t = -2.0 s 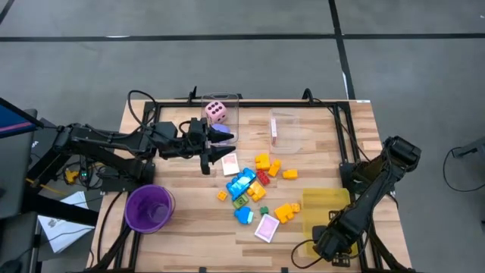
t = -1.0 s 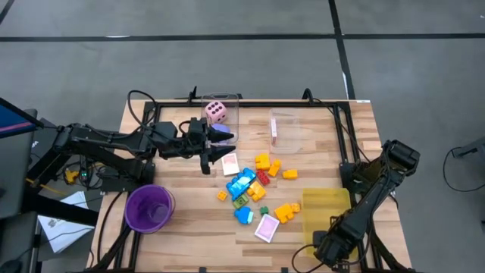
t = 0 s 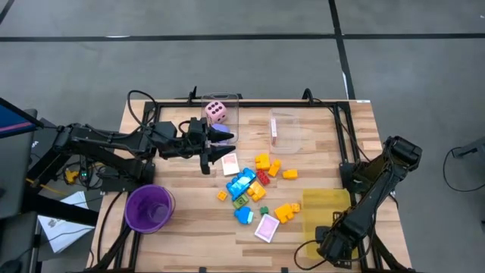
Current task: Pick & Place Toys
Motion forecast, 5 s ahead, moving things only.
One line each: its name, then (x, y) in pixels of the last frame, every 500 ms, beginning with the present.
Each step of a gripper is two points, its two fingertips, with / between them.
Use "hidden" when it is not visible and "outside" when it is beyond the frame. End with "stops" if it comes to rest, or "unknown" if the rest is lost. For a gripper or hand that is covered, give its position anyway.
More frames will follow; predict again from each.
robot's right gripper: (342, 254)/(342, 240) (334, 246)/(334, 232) (324, 226)/(325, 222) (306, 205)/(306, 205) (296, 190)/(296, 190) (296, 186)/(296, 186) (294, 185)/(294, 185) (287, 165)/(288, 163) (280, 171)/(283, 164) (276, 187)/(276, 176) (266, 205)/(265, 195)

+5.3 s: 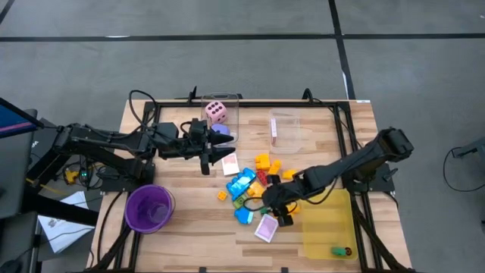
robot's right gripper: (266, 212)/(264, 203) (266, 213)/(263, 205) (266, 215)/(263, 207) (265, 214)/(262, 205) (264, 215)/(261, 206) (265, 215)/(262, 207) (265, 215)/(262, 207) (265, 213)/(264, 208) (266, 203)/(265, 198) (279, 204)/(279, 198) (295, 213)/(295, 207)

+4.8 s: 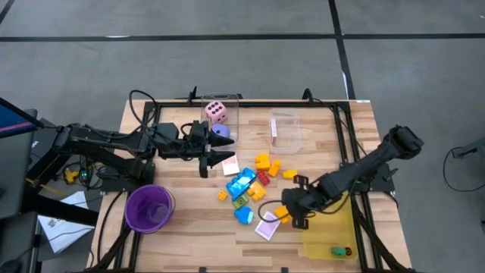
robot's right gripper: (289, 208)/(289, 203) (305, 224)/(306, 218) (316, 234)/(317, 229) (319, 246)/(319, 240) (323, 249)/(323, 243) (322, 250)/(322, 244) (324, 252)/(323, 246) (325, 252)/(325, 246) (326, 254)/(326, 244) (327, 253)/(327, 240) (326, 239)/(326, 226)

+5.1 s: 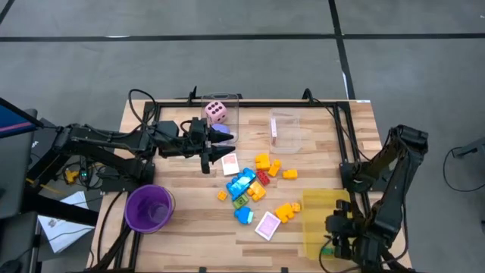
robot's right gripper: (324, 235)/(325, 222) (313, 208)/(316, 197) (304, 195)/(309, 185) (297, 181)/(303, 172) (285, 165)/(293, 160) (267, 171)/(274, 167) (262, 181)/(270, 176) (258, 183)/(267, 175) (258, 181)/(267, 173) (258, 181)/(267, 173) (252, 190)/(259, 181)

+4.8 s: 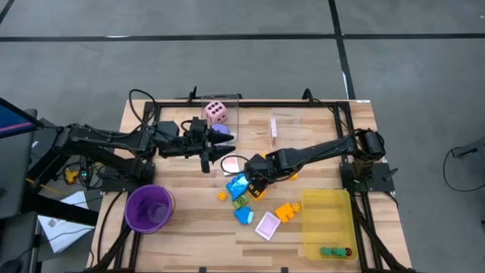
robot's left gripper: (234, 138)/(236, 147) (234, 138)/(236, 147) (234, 138)/(236, 147) (234, 138)/(236, 147) (232, 146)/(234, 155) (232, 162)/(234, 173) (237, 194)/(238, 204) (239, 209)/(239, 220) (236, 202)/(238, 212) stops
robot's right gripper: (256, 185)/(264, 176) (245, 198)/(249, 186) (243, 198)/(240, 188) (257, 194)/(257, 186) (273, 191)/(274, 183) (265, 161)/(268, 154) stops

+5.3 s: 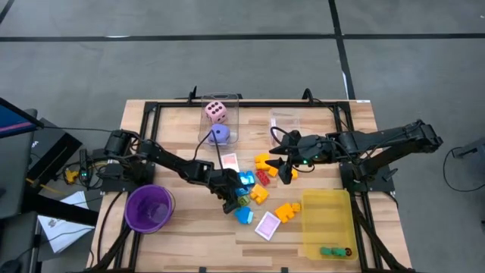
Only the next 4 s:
robot's left gripper: (237, 199)/(240, 207) (238, 197)/(241, 205) (240, 194)/(242, 204) (241, 192)/(242, 201) (238, 195)/(240, 200) (239, 197)/(239, 199) (237, 198)/(237, 198) (238, 194)/(239, 196) (239, 194)/(242, 206)

